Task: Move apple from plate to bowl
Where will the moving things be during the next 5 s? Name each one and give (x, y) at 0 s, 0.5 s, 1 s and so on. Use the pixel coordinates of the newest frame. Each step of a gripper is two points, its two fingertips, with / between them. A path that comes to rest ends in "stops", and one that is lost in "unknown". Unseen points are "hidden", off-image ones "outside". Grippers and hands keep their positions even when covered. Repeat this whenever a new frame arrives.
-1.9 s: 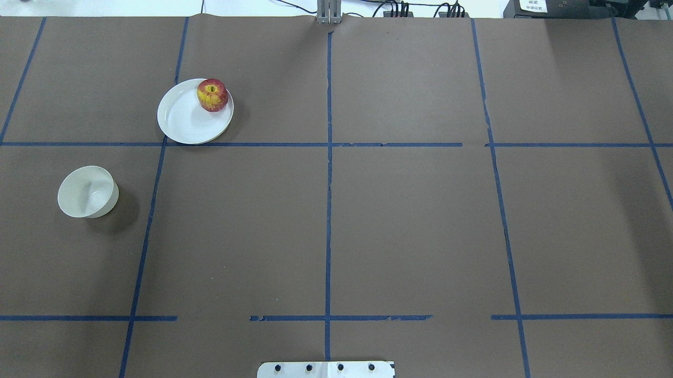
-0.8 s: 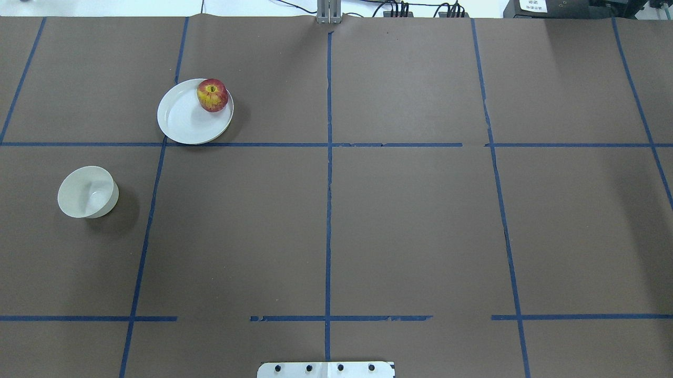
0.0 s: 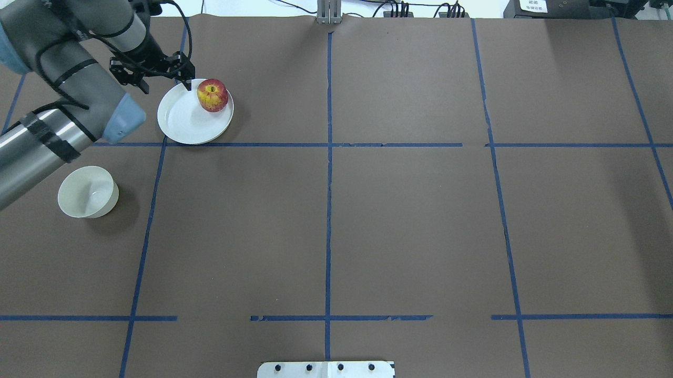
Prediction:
red-yellow apple: (212, 94) (212, 94) (212, 94) (212, 94) (212, 95) (211, 85) (179, 81) (106, 112) (46, 153) (48, 167) (66, 178)
robot's left gripper: (147, 90)/(186, 88) (176, 87)/(213, 84) (189, 95)/(225, 91) (194, 98)/(228, 95) (196, 102)/(229, 99) (200, 93)/(226, 91) (175, 82)/(204, 79) (95, 115)/(129, 117) (32, 158)/(66, 162) (40, 171)/(71, 171) (64, 184)/(94, 183)

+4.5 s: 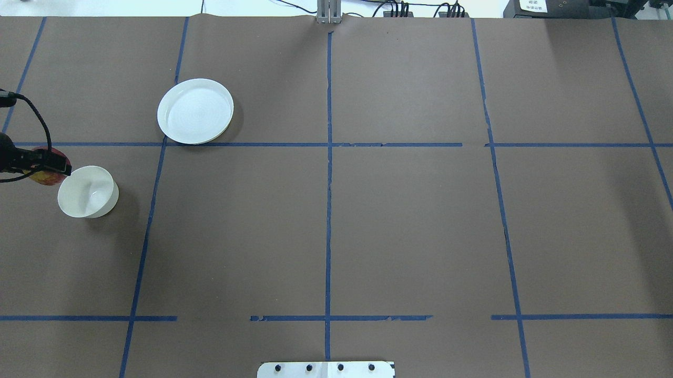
red-yellow apple: (47, 166) (65, 178) (77, 186) (80, 187) (83, 187) (87, 188) stops
robot's left gripper: (38, 171)/(70, 171) (63, 183)/(93, 182) (67, 190)/(97, 189) (71, 191)/(100, 190) (72, 191)/(101, 191) (70, 191)/(102, 191) (65, 189)/(102, 189) outside/(37, 177) outside outside outside

